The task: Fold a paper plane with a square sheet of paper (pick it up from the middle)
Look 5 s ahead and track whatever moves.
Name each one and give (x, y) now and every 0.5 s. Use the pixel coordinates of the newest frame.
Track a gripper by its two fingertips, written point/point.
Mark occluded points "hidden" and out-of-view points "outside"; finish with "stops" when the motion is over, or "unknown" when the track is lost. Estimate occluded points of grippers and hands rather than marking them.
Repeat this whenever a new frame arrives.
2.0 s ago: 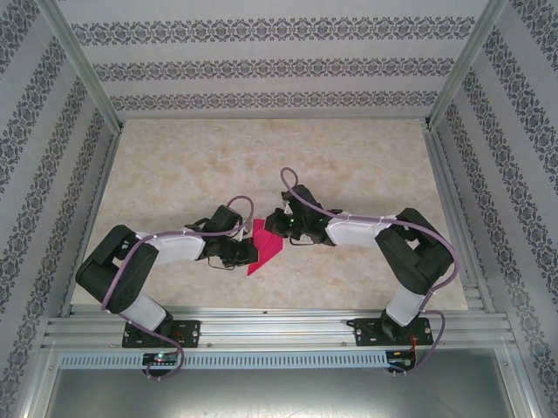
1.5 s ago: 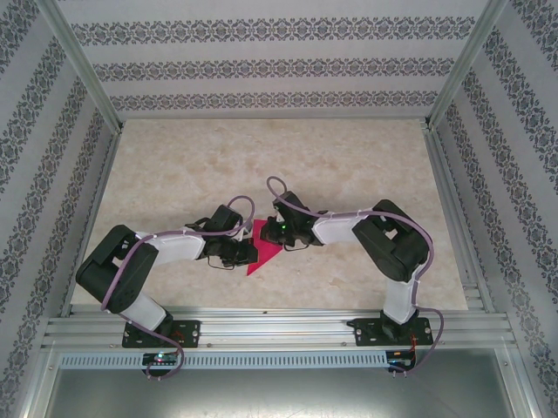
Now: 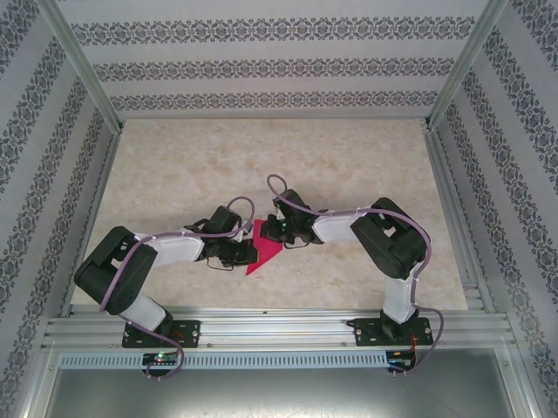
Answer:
robot's left gripper: (256, 262)/(256, 261) (256, 261)/(256, 261) (255, 261)/(256, 261) (255, 261)/(256, 261) (255, 261)/(256, 261) (257, 261)/(257, 261) (254, 259)/(255, 259) (255, 266)/(257, 265) (251, 275)/(253, 274) (240, 284)/(243, 282) (257, 260)/(260, 258)
robot's right gripper: (263, 234)/(263, 234) (282, 217)/(282, 217) (265, 219)/(266, 219) (276, 230)/(277, 231) (280, 212)/(282, 213) (259, 234)/(261, 235) (261, 238)/(261, 238) stops

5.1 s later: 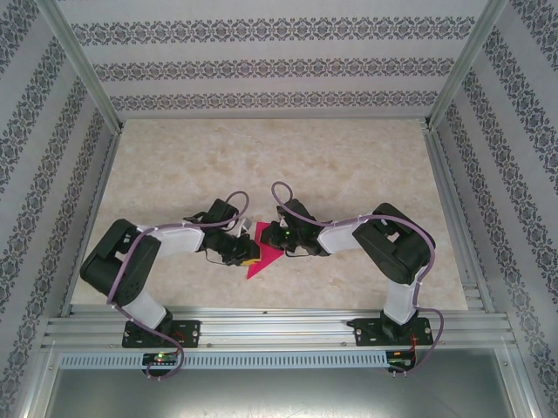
robot's left gripper: (258, 261)/(261, 259) (246, 277)/(250, 276) (258, 263)/(261, 261) (252, 279)/(256, 278) (240, 268)/(245, 267) (243, 248)/(251, 246) (252, 238)/(262, 237) (252, 239)/(263, 237) (252, 243)/(264, 242) (252, 247)/(262, 246) (252, 247)/(261, 247)
robot's right gripper: (262, 239)/(263, 240) (262, 239)/(263, 240) (262, 239)/(263, 240) (262, 239)/(263, 240) (262, 239)/(264, 240) (272, 221)/(280, 222) (291, 240)/(304, 246) (287, 242)/(299, 248) (284, 242)/(295, 249) (279, 242)/(290, 249) (279, 243)/(288, 250)

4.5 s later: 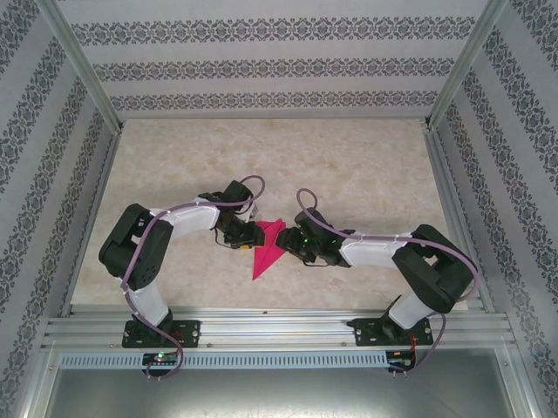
robot's right gripper: (279, 242)/(290, 249) (279, 243)/(288, 250) (276, 242)/(285, 249) (270, 236)/(279, 244) (277, 236)/(287, 243) (276, 240)/(286, 246) (276, 241)/(286, 248) (268, 237)/(277, 243) (265, 230)/(275, 236) (263, 230)/(272, 235) (261, 233)/(269, 239)

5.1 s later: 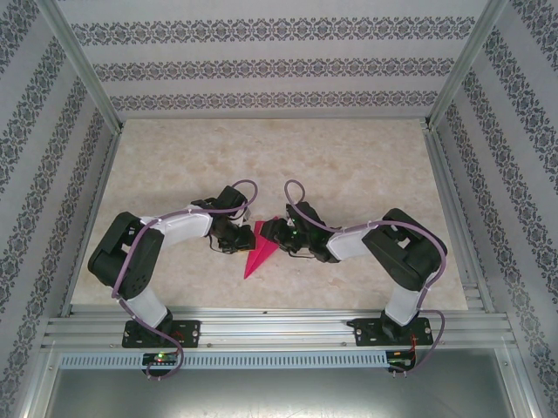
red folded paper: (263, 241) (264, 239) (269, 230) (300, 223) (281, 237) (262, 247) (259, 248) (259, 247) (261, 244) (262, 240) (262, 239)
robot's left gripper: (248, 250)/(253, 249) (249, 246)/(254, 245) (236, 228)/(244, 227) (206, 226)/(214, 223) (175, 226)/(187, 220) (181, 229)/(195, 224) (203, 238)/(216, 233) (204, 239)/(217, 234) (205, 240)/(218, 235) (208, 240)/(221, 236) (210, 241)/(223, 237)
robot's right gripper: (261, 232)/(269, 237) (258, 230)/(262, 232) (267, 223)/(269, 223) (305, 203)/(307, 203) (271, 228)/(275, 225) (249, 219)/(273, 216) (254, 229)/(270, 231) (252, 235)/(271, 235) (260, 235)/(265, 236) (269, 226)/(274, 230) (272, 219)/(278, 221)

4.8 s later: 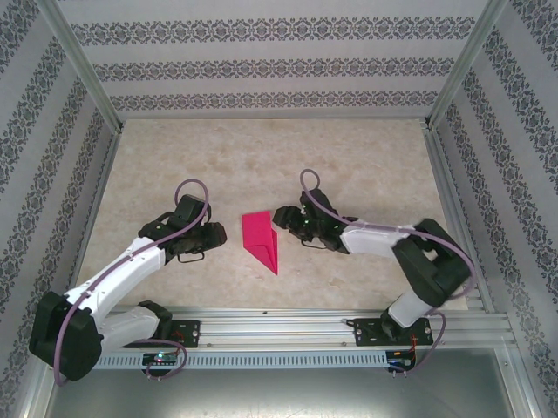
robot's left gripper: (209, 241)/(222, 236) (210, 242)/(223, 238) (214, 244)/(227, 240) (227, 244)/(241, 239) (243, 242)/(255, 237) (251, 241)/(261, 235) (259, 235)/(266, 231) (258, 233)/(259, 233) (255, 230)/(255, 230) stops
robot's right gripper: (275, 219)/(287, 226) (248, 245)/(251, 245) (264, 249)/(269, 250) (269, 250)/(273, 251) (269, 249)/(273, 251) (269, 249)/(273, 251) (270, 249)/(274, 251) (276, 239)/(284, 242) (257, 262)/(270, 252) (256, 258)/(265, 248) (260, 255)/(265, 249)

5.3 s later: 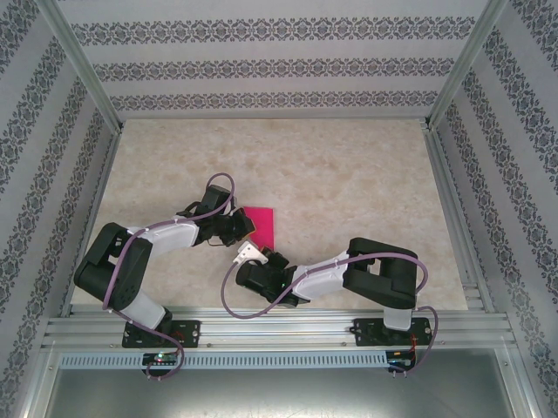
robot's left gripper: (254, 231)/(254, 230) (241, 227)/(253, 220) (225, 224)/(241, 215) (225, 229)/(241, 221) (236, 234)/(251, 225) (243, 231)/(258, 221) (249, 231)/(261, 222) (252, 231)/(253, 230) stops

